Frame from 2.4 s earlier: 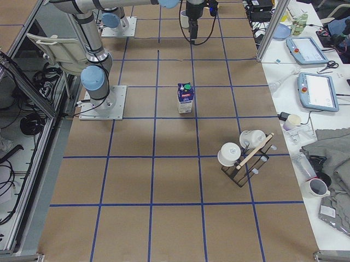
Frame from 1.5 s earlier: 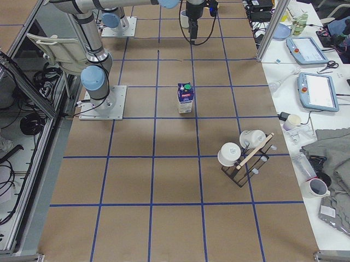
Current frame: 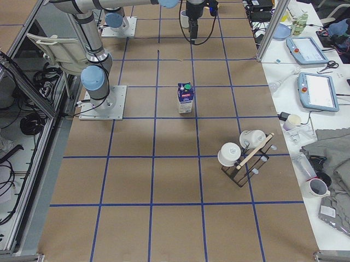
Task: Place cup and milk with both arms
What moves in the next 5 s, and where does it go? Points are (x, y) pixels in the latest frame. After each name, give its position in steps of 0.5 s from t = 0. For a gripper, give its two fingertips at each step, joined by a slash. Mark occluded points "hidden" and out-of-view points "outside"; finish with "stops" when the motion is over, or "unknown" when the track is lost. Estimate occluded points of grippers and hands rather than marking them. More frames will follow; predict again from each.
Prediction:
white mug: (186, 19) (186, 19) (186, 19) (186, 19) (187, 20) (188, 22) (186, 27) (180, 37) (175, 47) (171, 54) (171, 54)
robot's left gripper: outside outside (192, 0)/(191, 6) (185, 12)/(184, 16) (185, 14)/(185, 17) (188, 16)/(188, 17) (190, 24)/(190, 24) (184, 39)/(184, 39) (172, 46)/(172, 47) (176, 45)/(176, 46) (189, 16)/(189, 23)

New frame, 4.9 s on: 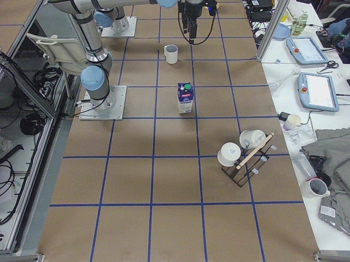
blue and white milk carton: (185, 98) (185, 98) (185, 98) (185, 98) (185, 98) (185, 98) (185, 97) (185, 86) (178, 68) (173, 61) (170, 60)
robot's left gripper: (186, 28)/(186, 33) outside outside stops
robot's right gripper: (190, 33)/(191, 44) (190, 33)/(191, 44) (189, 37)/(190, 48) (188, 52)/(191, 63) (183, 77)/(186, 89) (182, 83)/(185, 94) (183, 86)/(185, 91) (184, 74)/(185, 79) (178, 53)/(178, 58) (169, 45)/(168, 49) (169, 43)/(169, 48)

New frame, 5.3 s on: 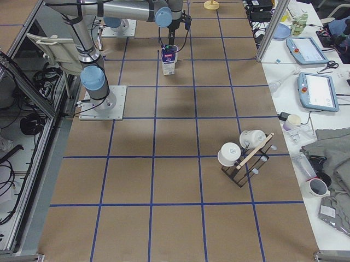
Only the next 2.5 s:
robot's right gripper: (171, 41)/(170, 48) (184, 26)/(183, 37) (192, 22)/(190, 32) stops

